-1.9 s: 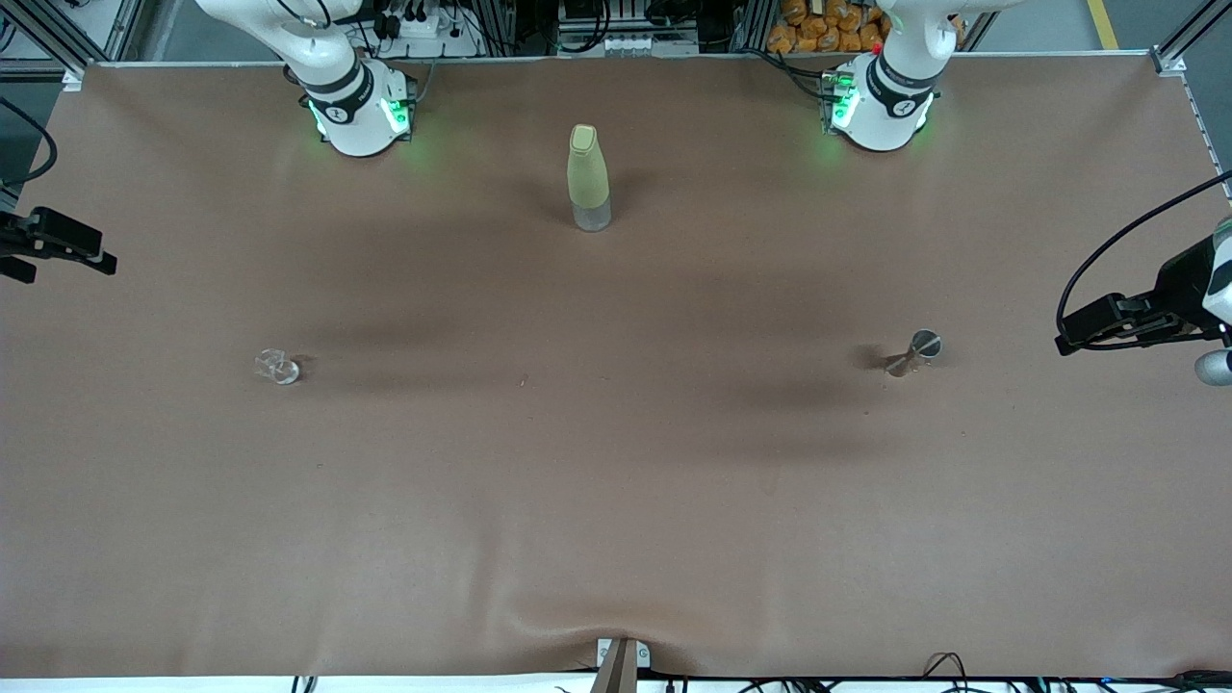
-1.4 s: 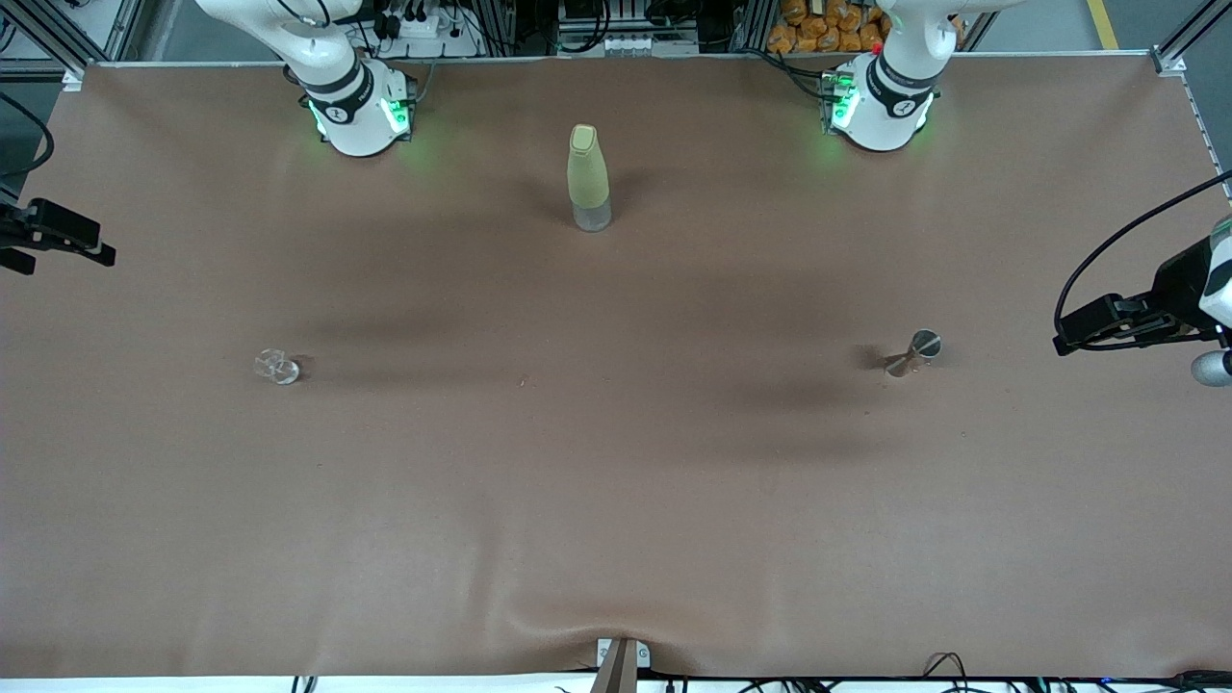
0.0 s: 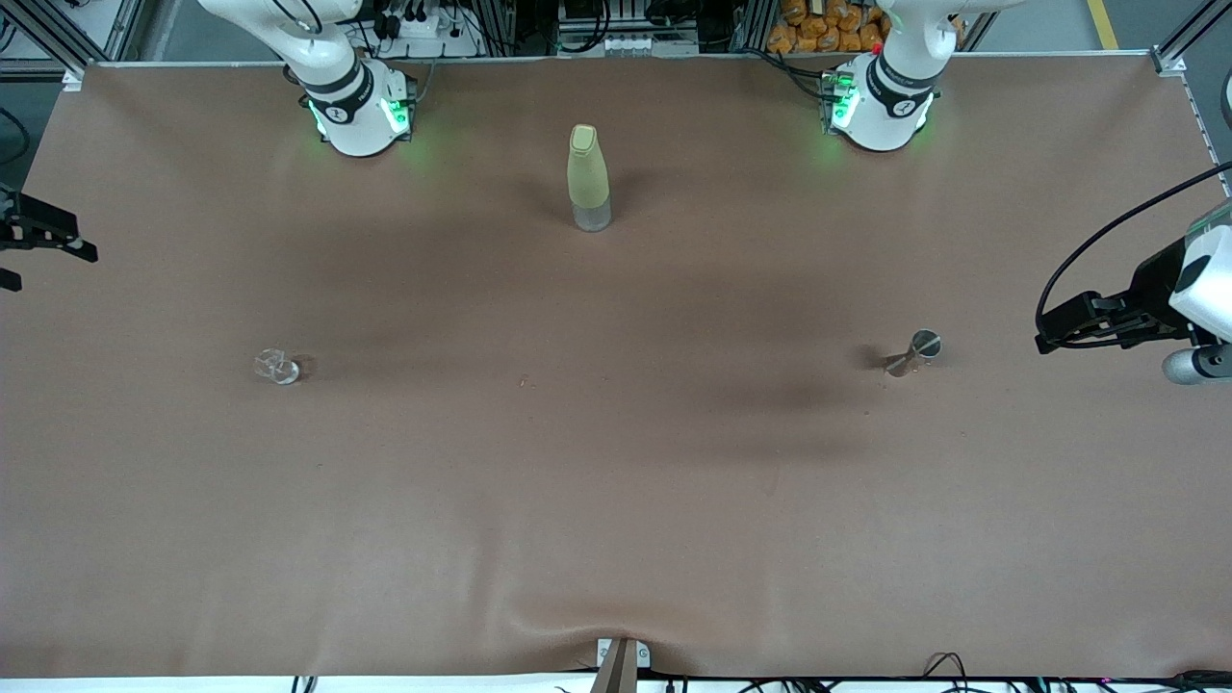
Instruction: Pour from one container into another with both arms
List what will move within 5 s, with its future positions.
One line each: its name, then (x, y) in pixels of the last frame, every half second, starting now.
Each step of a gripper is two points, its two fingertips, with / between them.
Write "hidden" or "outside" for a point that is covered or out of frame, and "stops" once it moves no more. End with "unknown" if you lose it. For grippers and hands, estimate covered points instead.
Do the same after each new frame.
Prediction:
robot's left gripper: (1042, 350)/(1116, 345) (1031, 349)/(1106, 345) (1014, 348)/(1091, 344) (1015, 348)/(1092, 344) (1013, 349)/(1089, 345) (996, 348)/(1072, 346) (960, 338)/(1034, 354) (966, 344)/(1017, 381) (980, 347)/(1010, 397) (978, 338)/(987, 397) (995, 335)/(998, 394)
robot's right gripper: (22, 283)/(94, 256) (29, 307)/(86, 267) (70, 330)/(111, 282) (119, 351)/(147, 296) (190, 360)/(208, 305) (224, 370)/(238, 318) (251, 383)/(261, 333) (258, 388)/(269, 338) (262, 392)/(274, 342) (273, 398)/(284, 349) (274, 396)/(285, 348)

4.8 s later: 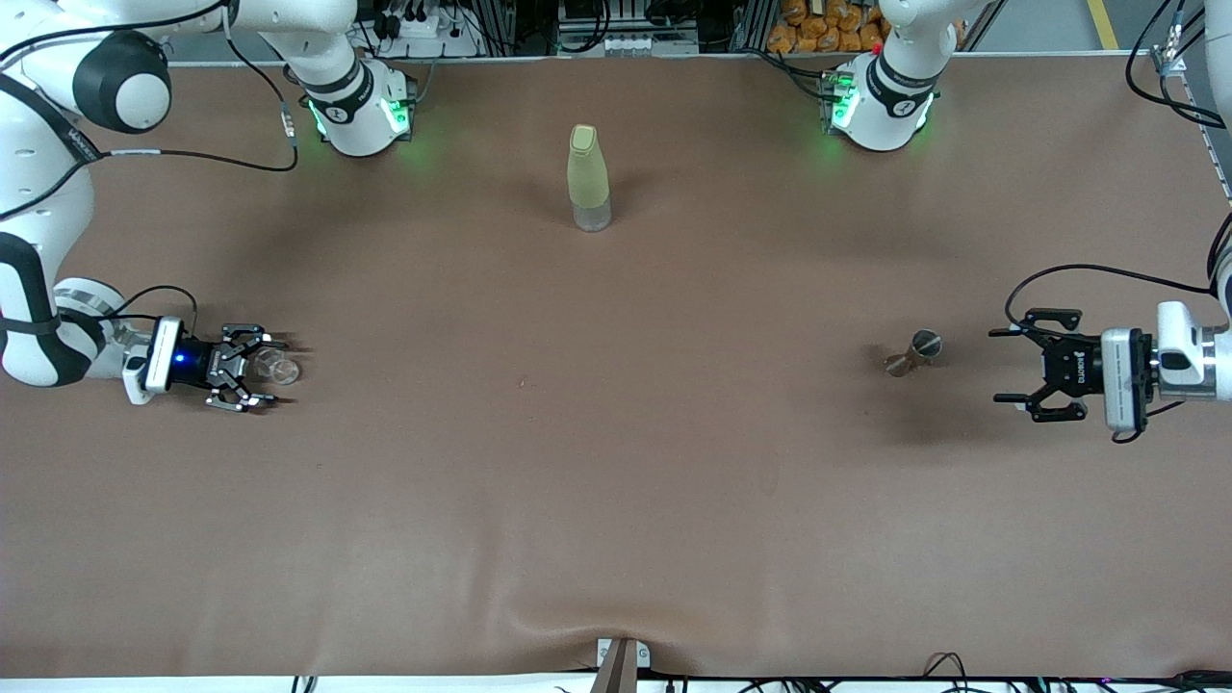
robot's left gripper: (989, 338)/(994, 397) (990, 337)/(990, 395) (985, 333)/(983, 388) (961, 326)/(958, 378) (957, 327)/(954, 378) (943, 326)/(942, 377) (931, 330)/(932, 380) (919, 337)/(920, 377) (910, 339)/(911, 376) stops
robot's right gripper: (274, 397)/(284, 348) (276, 396)/(286, 347) (281, 391)/(289, 349) (286, 382)/(291, 359) (287, 377)/(291, 360) (287, 382)/(291, 359) (288, 382)/(293, 362) (296, 383)/(301, 360) (287, 392)/(295, 353) (273, 395)/(283, 354) (264, 397)/(277, 351)

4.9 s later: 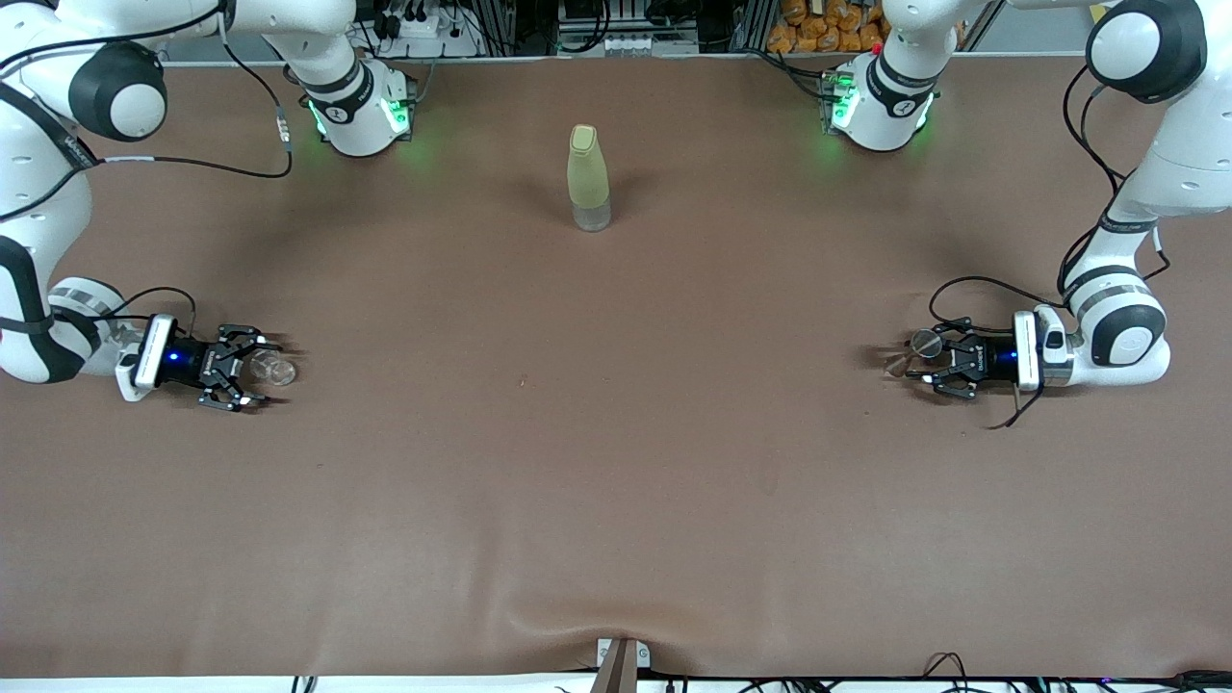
small clear glass: (273, 368) (273, 368) (273, 368) (273, 370) (275, 372) (286, 381) (304, 396) (330, 408) (373, 412) (416, 414) (447, 384)
metal jigger: (912, 354) (913, 354) (914, 356) (914, 357) (914, 358) (919, 363) (927, 370) (906, 378) (830, 384) (754, 390) (681, 381)
robot's left gripper: (905, 346)/(907, 374) (903, 348)/(904, 373) (904, 351)/(905, 371) (903, 355)/(904, 367) (903, 355)/(904, 367) (904, 356)/(905, 367) (914, 380)/(915, 393) (905, 377)/(906, 391) (845, 388)/(845, 402) (743, 398)/(743, 412) (657, 388)/(658, 400)
robot's right gripper: (265, 397)/(277, 351) (267, 394)/(278, 353) (270, 392)/(280, 354) (271, 389)/(279, 357) (272, 386)/(279, 360) (271, 386)/(277, 359) (294, 406)/(298, 378) (332, 433)/(336, 403) (396, 442)/(399, 411) (424, 434)/(426, 403) (438, 415)/(440, 381)

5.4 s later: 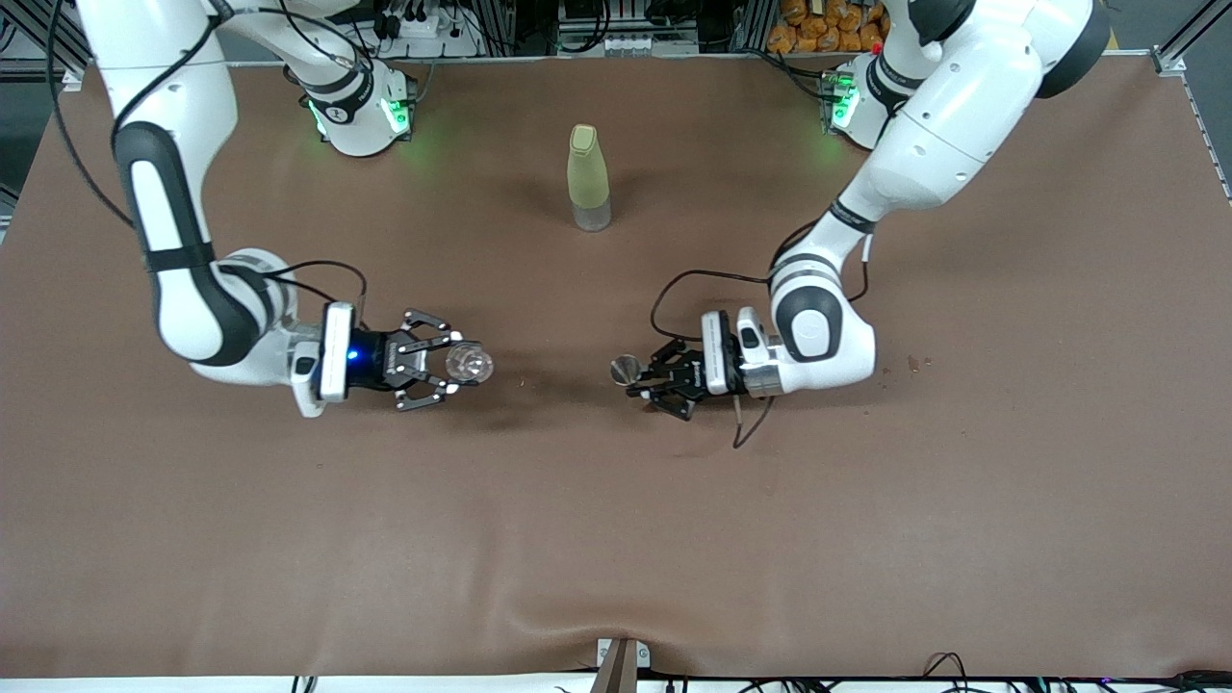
small clear glass: (470, 362) (535, 345) (590, 331) (595, 330) (595, 334) (596, 337) (601, 334) (608, 332) stops
metal jigger: (626, 373) (605, 372) (591, 373) (599, 382) stops
robot's left gripper: (626, 382)/(627, 394) (597, 378)/(598, 390) (591, 383)/(592, 395) (600, 391)/(601, 403) (607, 398)/(608, 410) (607, 398)/(608, 409) (607, 398)/(608, 409) (607, 398)/(608, 410) (606, 399)/(608, 410) (606, 396)/(607, 408) (600, 390)/(601, 402)
robot's right gripper: (480, 383)/(482, 349) (556, 370)/(563, 337) (599, 351)/(607, 319) (608, 348)/(617, 316) (605, 345)/(615, 316) (603, 357)/(614, 327) (609, 353)/(620, 324) (616, 349)/(625, 322) stops

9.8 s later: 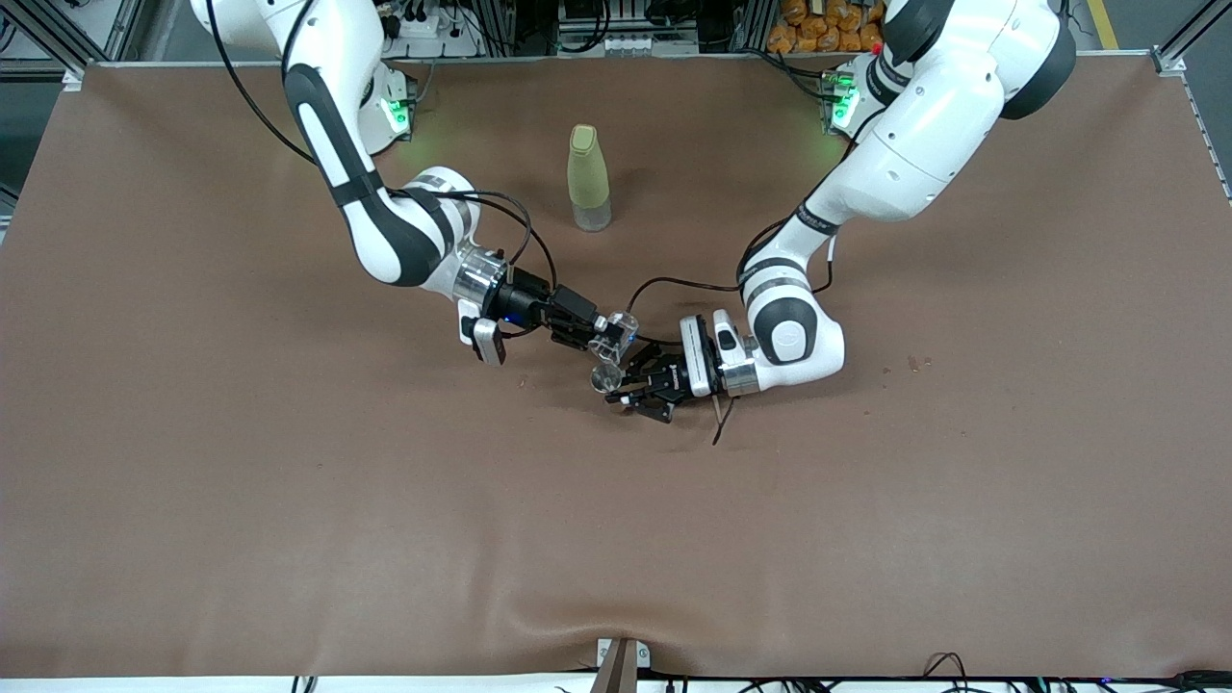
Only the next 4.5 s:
robot's right gripper: (623, 351)/(626, 339) (623, 350)/(626, 339) (623, 350)/(626, 340) (622, 351)/(624, 342) (621, 352)/(622, 344) (621, 352)/(621, 347) (620, 353)/(620, 349) (621, 352)/(620, 349) (621, 352)/(621, 348) (603, 362)/(606, 353)

